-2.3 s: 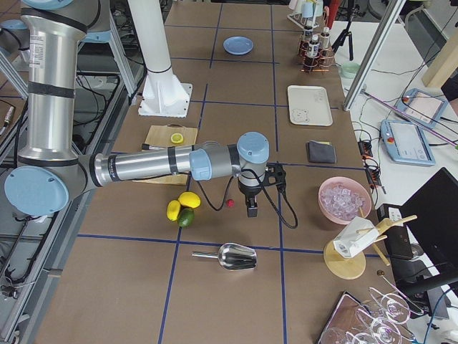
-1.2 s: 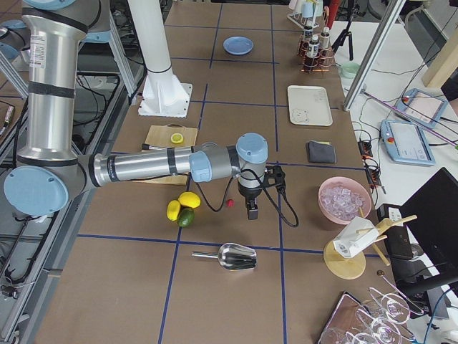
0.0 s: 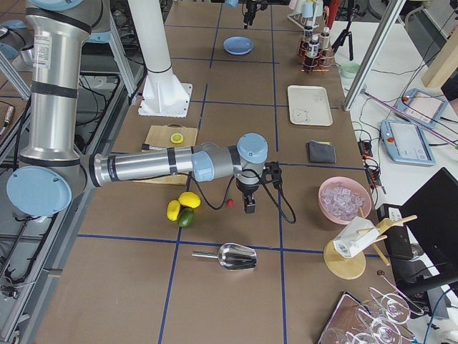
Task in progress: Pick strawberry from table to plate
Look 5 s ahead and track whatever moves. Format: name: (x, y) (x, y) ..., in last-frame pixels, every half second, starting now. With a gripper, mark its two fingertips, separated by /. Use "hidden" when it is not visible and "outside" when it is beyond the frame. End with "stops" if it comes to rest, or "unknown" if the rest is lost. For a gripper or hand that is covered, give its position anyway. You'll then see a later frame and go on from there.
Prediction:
blue plate: (238, 45) (238, 45) (238, 45) (238, 45) (239, 46) (240, 52) (241, 69) (243, 86) (243, 94) (243, 99) (243, 100)
robot's left gripper: (250, 25)/(246, 29) (247, 34)/(242, 37) (246, 38)/(241, 41) (245, 40)/(241, 43) (244, 42)/(242, 43) (245, 41)/(245, 42) (252, 49)/(252, 49) (243, 75)/(243, 76) (244, 89)/(244, 89) stops

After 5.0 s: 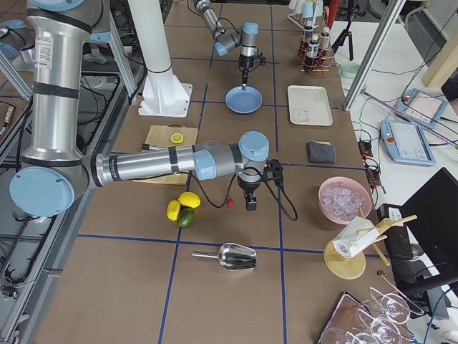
robot's left gripper: (243, 92)/(243, 92) (245, 89)/(245, 91) (249, 80)/(249, 82) (250, 76)/(249, 78) stops
robot's right gripper: (244, 186)/(249, 207) (243, 182)/(248, 204) (241, 173)/(245, 194) (241, 162)/(242, 182) (236, 173)/(236, 191) (232, 188)/(230, 206) (230, 194)/(229, 211) (230, 198)/(229, 211) (230, 200)/(229, 209) (232, 187)/(231, 193) (239, 142)/(238, 148)

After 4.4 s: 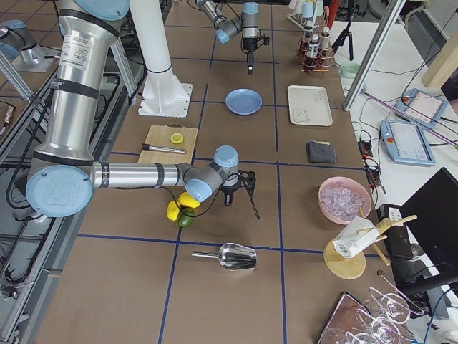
red strawberry: (228, 202) hidden hidden hidden (244, 95) (244, 97) (244, 99) (244, 101) hidden hidden hidden
robot's left gripper: (250, 75)/(250, 77) (249, 74)/(249, 75) (249, 70)/(249, 72) (248, 61)/(248, 62) (247, 56)/(247, 57) (247, 56)/(247, 57) (247, 56)/(247, 57) (247, 56)/(247, 57) (247, 56)/(247, 57) (249, 53)/(249, 54) (255, 36)/(252, 40)
robot's right gripper: (231, 194)/(230, 201) (238, 153)/(237, 159) (240, 116)/(238, 121) (237, 97)/(234, 102) (242, 94)/(240, 98) (246, 98)/(243, 102) (245, 101)/(243, 104) (244, 102)/(242, 106) (246, 97)/(240, 107) (245, 93)/(237, 105) (247, 112)/(242, 127)

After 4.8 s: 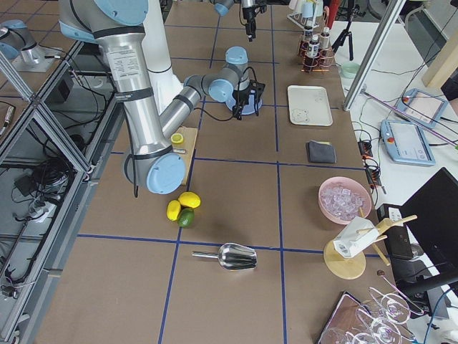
robot's left gripper: (252, 44)/(250, 47) (259, 23)/(254, 27) (260, 7)/(255, 12) outside/(255, 2) outside/(253, 1) outside outside outside outside/(250, 2) outside outside
robot's right gripper: (245, 101)/(238, 114) (251, 138)/(248, 155) (249, 182)/(251, 204) (239, 193)/(241, 217) (237, 193)/(238, 217) (238, 192)/(239, 216) (239, 192)/(240, 216) (238, 194)/(240, 218) (240, 197)/(242, 222) (240, 197)/(242, 221) (243, 193)/(245, 217)

